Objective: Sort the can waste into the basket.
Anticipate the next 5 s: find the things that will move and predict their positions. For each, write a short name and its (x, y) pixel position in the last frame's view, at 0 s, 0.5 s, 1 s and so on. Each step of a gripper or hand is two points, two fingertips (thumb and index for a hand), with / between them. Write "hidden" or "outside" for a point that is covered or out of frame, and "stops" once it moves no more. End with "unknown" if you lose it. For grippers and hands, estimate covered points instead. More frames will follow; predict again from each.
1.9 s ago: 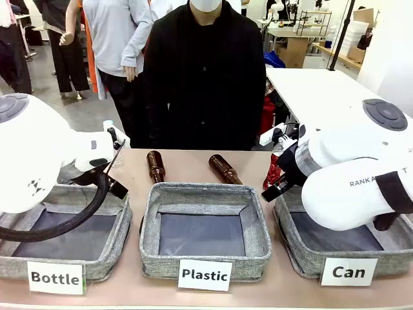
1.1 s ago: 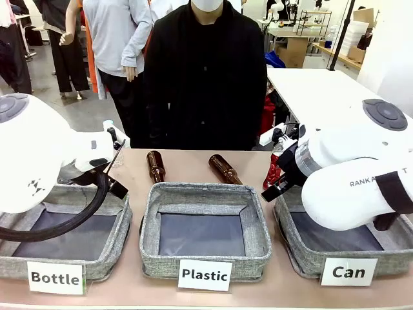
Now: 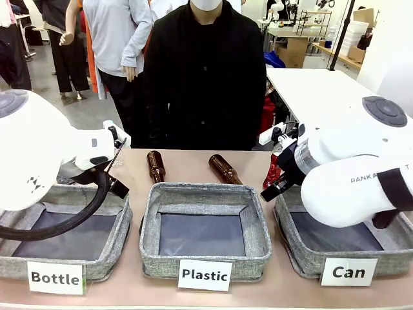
brown glass bottle: (156, 168) (156, 168) (156, 168) (156, 168) (156, 168) (156, 168) (156, 168) (145, 166) (131, 163) (108, 181) (91, 217)
hand on the left: outside outside outside outside outside (174, 123)/(173, 130) (169, 147)/(164, 155) (156, 154)/(147, 160) (141, 155)/(129, 160) (121, 175)/(102, 182) (104, 208)/(81, 222)
robot's left gripper: (127, 197)/(103, 183) (127, 171)/(103, 169) outside outside outside outside outside outside outside outside outside
robot's right gripper: (284, 180)/(263, 195) (318, 168)/(296, 166) outside outside outside outside (402, 170)/(386, 159) (333, 180)/(329, 192) (332, 178)/(328, 189) (327, 167)/(330, 183) (306, 169)/(314, 184)

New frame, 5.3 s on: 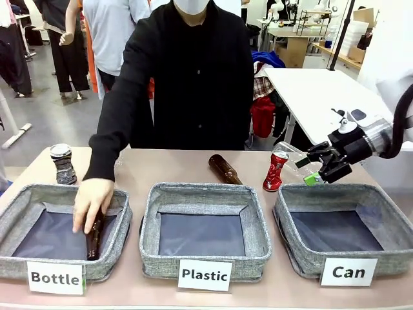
brown glass bottle: (225, 170) (225, 170) (225, 170) (225, 170) (225, 170) (226, 171) (226, 171) (227, 172) (199, 164) (153, 151) (112, 149)
crushed red can: (275, 171) (275, 171) (275, 171) (275, 171) (275, 171) (280, 168) (287, 162) (295, 156) (326, 160) (373, 170) (407, 181)
hand on the left: (104, 213)/(86, 233) (161, 117)/(161, 123) (176, 117)/(177, 122) (181, 118)/(182, 122) (185, 118)/(185, 124) (195, 128)/(197, 135) (210, 144)/(213, 153) (224, 160)/(230, 170) (205, 160)/(206, 168) (163, 149)/(155, 151) (125, 147)/(109, 147)
robot's right gripper: (296, 166)/(304, 181) (293, 161)/(296, 174) (295, 159)/(294, 171) (289, 161)/(287, 172) (282, 160)/(279, 171) (277, 159)/(274, 168) (270, 165)/(269, 169) (269, 164)/(268, 166) (345, 121)/(345, 121) outside (391, 206)/(391, 206)

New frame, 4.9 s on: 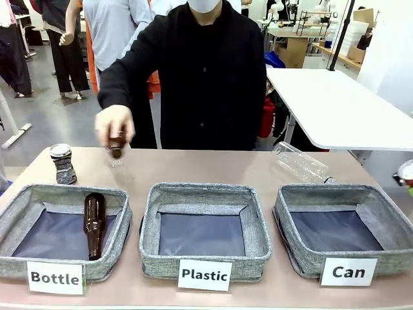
brown glass bottle: (116, 141) (94, 180) (72, 218) (70, 225) stops
crushed red can: (410, 179) (393, 188) (376, 197) (363, 213) (349, 236) (327, 240) (323, 241) stops
hand on the left: (130, 140)/(114, 138) (107, 176)/(88, 183) (85, 212)/(61, 229) (112, 183)/(95, 199) (163, 121)/(157, 130) outside outside outside outside outside outside
hand on the right: outside outside outside outside outside outside outside outside outside (220, 125)/(221, 129) (254, 141)/(267, 143)
robot's right gripper: (402, 201)/(402, 201) (351, 219)/(351, 219) (349, 214)/(359, 222) (349, 209)/(362, 220) (349, 204)/(367, 217) (336, 186)/(349, 192) (335, 151)/(355, 137) (335, 149)/(357, 134) stops

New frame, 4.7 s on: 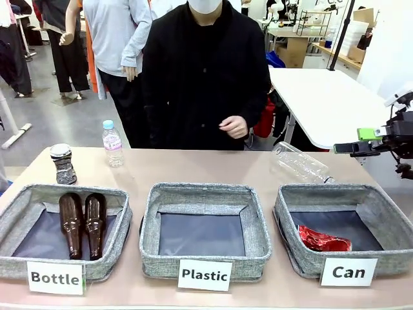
large clear plastic bottle: (303, 165) (303, 165) (307, 165) (264, 153) (225, 180) (203, 216) (198, 231) stops
hand on the right: (220, 125)/(221, 129) (276, 152)/(298, 153) (279, 158)/(307, 153) (246, 144)/(270, 138) (224, 156)/(235, 161) (212, 185)/(214, 197) (217, 162)/(219, 169) outside outside outside outside
robot's left gripper: outside outside (1, 163)/outside (6, 152)/(11, 143) (10, 170)/(19, 156) (32, 168)/(36, 153) (43, 167)/(46, 152) (52, 164)/(55, 151) (53, 168)/(57, 155) (60, 175)/(66, 161) (68, 171)/(72, 159)

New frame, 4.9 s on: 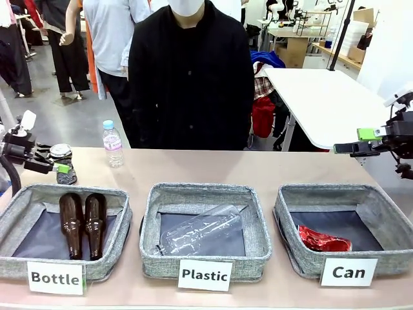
crushed black can: (64, 165) (50, 151) (36, 138) (25, 128) (18, 122) (11, 116) hidden hidden hidden hidden (72, 107)
small water bottle with blue cap: (112, 144) (112, 144) (112, 144) (112, 143) (112, 140) (112, 136) (138, 160) (171, 189) (191, 211) (193, 216) (193, 216)
hand on the left: outside outside outside (146, 136)/(139, 139) (136, 137)/(123, 141) (125, 138)/(106, 142) (146, 157)/(131, 168) (175, 180)/(167, 200) (189, 171)/(185, 190) (185, 136)/(180, 146) outside
robot's left gripper: (67, 171)/(71, 158) (75, 169)/(76, 165) (69, 160)/(70, 155) (30, 128)/(30, 128) (15, 141)/(15, 141) (24, 133)/(25, 133) (100, 125)/(100, 125) outside outside outside (117, 111)/(117, 111)

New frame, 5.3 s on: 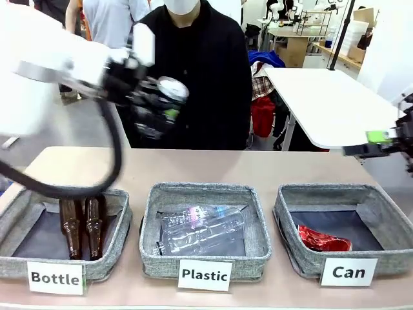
crushed black can: (162, 108) (269, 151) (324, 166) (339, 175) (348, 187) (333, 210) (331, 214) stops
robot's left gripper: (192, 120)/(192, 120) (290, 161)/(290, 161) (359, 182)/(359, 182) (365, 200)/(364, 178) (365, 205)/(363, 173) (362, 199)/(360, 169) (281, 161)/(278, 141) (160, 106)/(161, 105) (33, 114)/(48, 127) (27, 117)/(42, 130) (28, 115)/(43, 128)
robot's right gripper: (348, 152)/(370, 138) outside outside outside outside outside outside (321, 147)/(335, 132) (310, 138)/(317, 120) stops

